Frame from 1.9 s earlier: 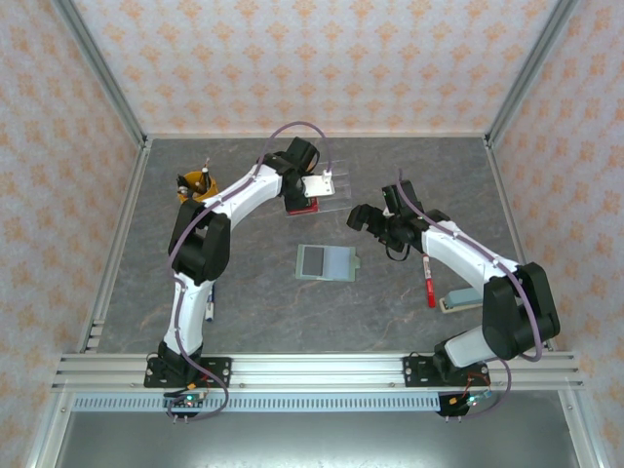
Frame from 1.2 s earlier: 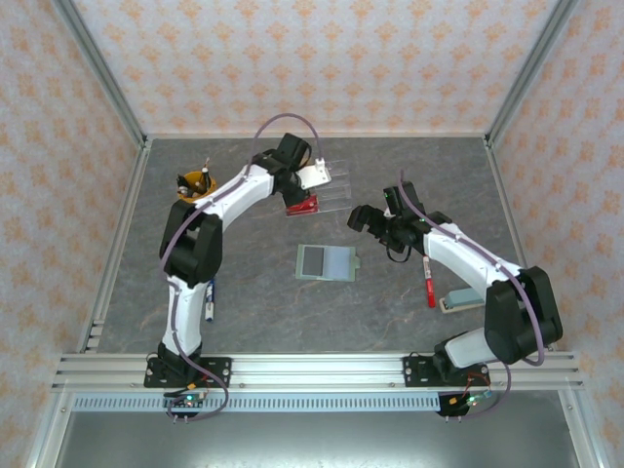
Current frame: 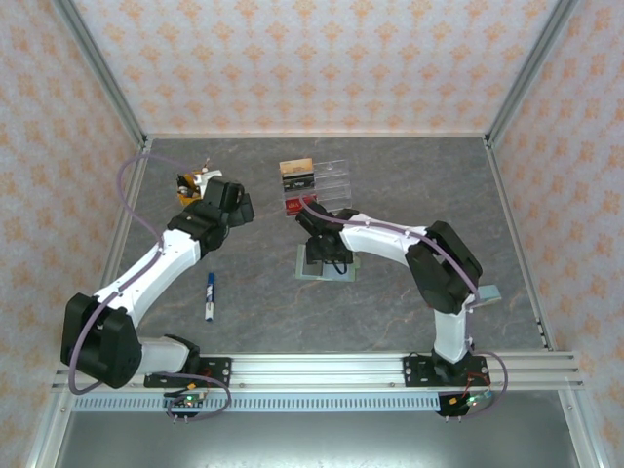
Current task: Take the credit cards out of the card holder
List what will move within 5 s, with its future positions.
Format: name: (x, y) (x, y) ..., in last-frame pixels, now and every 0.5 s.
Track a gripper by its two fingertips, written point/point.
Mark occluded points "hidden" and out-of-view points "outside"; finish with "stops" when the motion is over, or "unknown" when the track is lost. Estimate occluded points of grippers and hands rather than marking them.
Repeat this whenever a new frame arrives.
green card holder wallet: (327, 263) (331, 261) (331, 261) (331, 261) (331, 261) (331, 261) (332, 261) (335, 261) (337, 261) stops
black credit card: (313, 261) (318, 259) (318, 259) (318, 259) (319, 259) (321, 259) (323, 259) (327, 259) (340, 259) (344, 259) (348, 260)
robot's left gripper: (204, 211)/(240, 203) (242, 236)/(271, 226) (292, 252)/(303, 248) (310, 250)/(315, 248) (308, 254)/(314, 252) (308, 255)/(315, 252) (314, 255)/(319, 254) (320, 254)/(324, 253) (334, 257)/(342, 254) (342, 257)/(352, 252) (338, 253)/(351, 247)
robot's right gripper: (316, 258)/(339, 257) (324, 256)/(341, 256) (328, 256)/(338, 256) (330, 256)/(338, 256) (331, 256)/(337, 256) (331, 256)/(336, 256) (330, 256)/(336, 256) (330, 245)/(343, 246) (354, 232)/(370, 236) (362, 229)/(378, 234) (358, 232)/(372, 237)

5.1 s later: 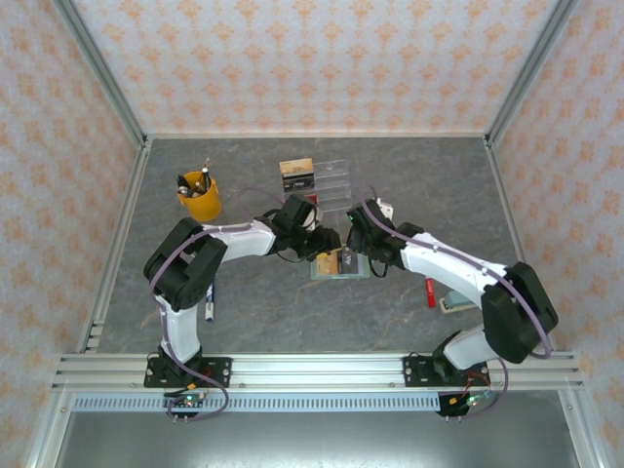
black credit card: (349, 260) (349, 260) (349, 260) (349, 260) (349, 260) (338, 258) (328, 254) (320, 244) (325, 229) (328, 220) (326, 218)
robot's left gripper: (331, 253)/(341, 248) (331, 255)/(337, 252) (335, 257)/(341, 255) (336, 258)/(342, 255) (337, 258)/(342, 256) (337, 258)/(338, 257) (317, 250)/(317, 250) (312, 240)/(312, 240) (322, 224)/(322, 224) (321, 220)/(322, 218) (326, 214)/(326, 213)
robot's right gripper: (356, 237)/(368, 240) (354, 251)/(359, 253) (358, 252)/(362, 253) (356, 255)/(360, 257) (355, 255)/(359, 256) (356, 255)/(359, 256) (352, 251)/(361, 254) (338, 233)/(353, 244) (330, 222)/(336, 231) (332, 220)/(332, 220) (331, 214)/(332, 216)

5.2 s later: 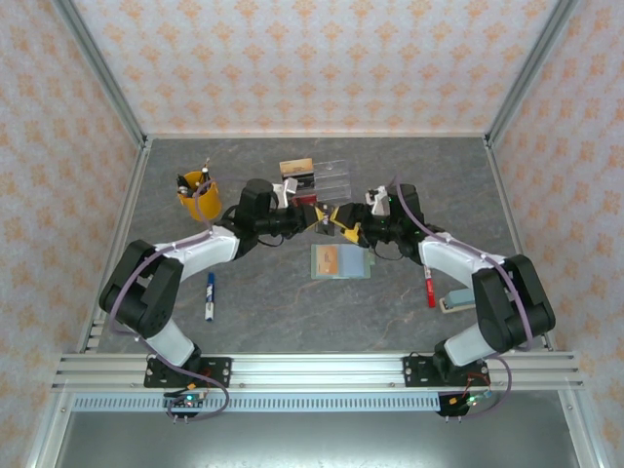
black credit card: (325, 218) (308, 188) (304, 182) (301, 181) stops
robot's left gripper: (322, 217)/(322, 217) (298, 188)/(298, 188) (301, 181)/(301, 181) (300, 179)/(300, 179) (301, 174)/(301, 174) (299, 176)/(299, 177) (297, 171)/(299, 178) (297, 158)/(306, 172) (254, 164)/(289, 172) (257, 211)/(288, 203) (273, 233)/(300, 221)
robot's right gripper: (332, 218)/(341, 230) (348, 221)/(372, 236) (350, 219)/(377, 233) (351, 221)/(377, 235) (351, 220)/(377, 236) (350, 221)/(376, 236) (349, 221)/(376, 236) (344, 226)/(372, 238) (325, 250)/(352, 251) (320, 252)/(341, 254) (321, 249)/(338, 253)

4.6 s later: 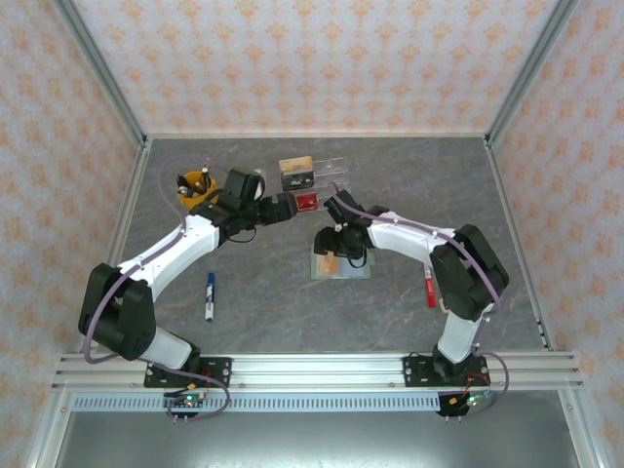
robot's left gripper: (261, 214)/(291, 206) (273, 236)/(300, 223) (280, 242)/(301, 231) (305, 257)/(311, 254) (312, 257)/(314, 256) stops
robot's right gripper: (321, 250)/(341, 252) (322, 251)/(339, 254) (320, 253)/(336, 257) (321, 255)/(333, 258) (324, 257)/(332, 260) (325, 259)/(333, 260) (325, 257)/(331, 259) (327, 260)/(332, 262) stops

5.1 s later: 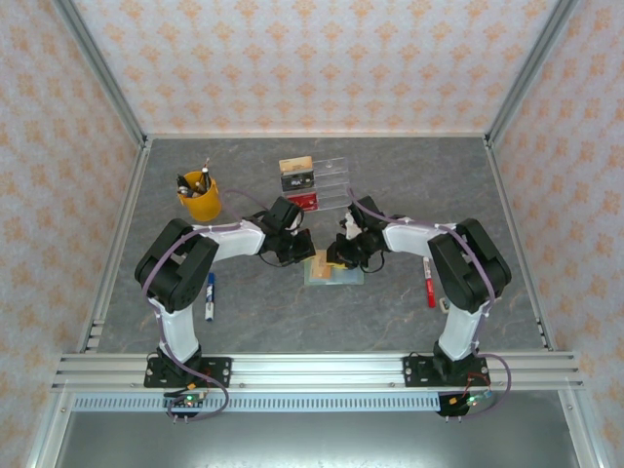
gold credit card: (321, 264) (320, 263) (321, 263) (323, 264) (325, 265) (324, 265) (323, 265) (326, 264) (336, 249) (335, 221) (329, 209)
robot's left gripper: (312, 256)/(312, 256) (312, 256)/(312, 256) (311, 255)/(311, 255) (311, 255)/(311, 255) (309, 256)/(310, 256) (314, 262)/(314, 262) (314, 263)/(314, 263) (314, 263)/(314, 263) (305, 247)/(317, 242) (318, 223)/(328, 214) (320, 210)/(329, 202)
robot's right gripper: (327, 263)/(331, 264) (328, 261)/(328, 261) (329, 261)/(329, 262) (334, 264)/(334, 264) (335, 265)/(336, 265) (336, 267)/(336, 267) (330, 262)/(333, 263) (329, 259)/(329, 259) (348, 244)/(348, 244) (342, 217)/(342, 217) (336, 206)/(337, 207)

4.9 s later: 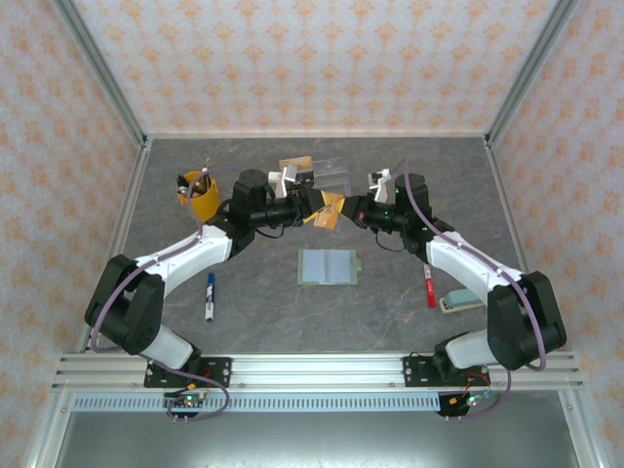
gold credit card: (330, 210) (329, 207) (329, 204) (318, 188) (304, 169) (294, 159) (294, 159) (296, 161) stops
robot's left gripper: (322, 208)/(330, 201) (313, 212)/(323, 205) (320, 206)/(322, 203) (321, 206)/(321, 206) (297, 187)/(298, 187) (284, 154)/(284, 154) (288, 160)/(288, 161) (290, 161)/(290, 161) (292, 163)/(292, 164) (289, 155)/(291, 163) (283, 137)/(291, 146)
robot's right gripper: (337, 207)/(337, 207) (336, 204)/(336, 204) (337, 202)/(337, 202) (336, 203)/(340, 208) (341, 210)/(361, 224) (344, 212)/(366, 225) (342, 208)/(366, 222) (343, 207)/(365, 223) (343, 207)/(365, 223) (343, 207)/(365, 224) (323, 231)/(353, 238)

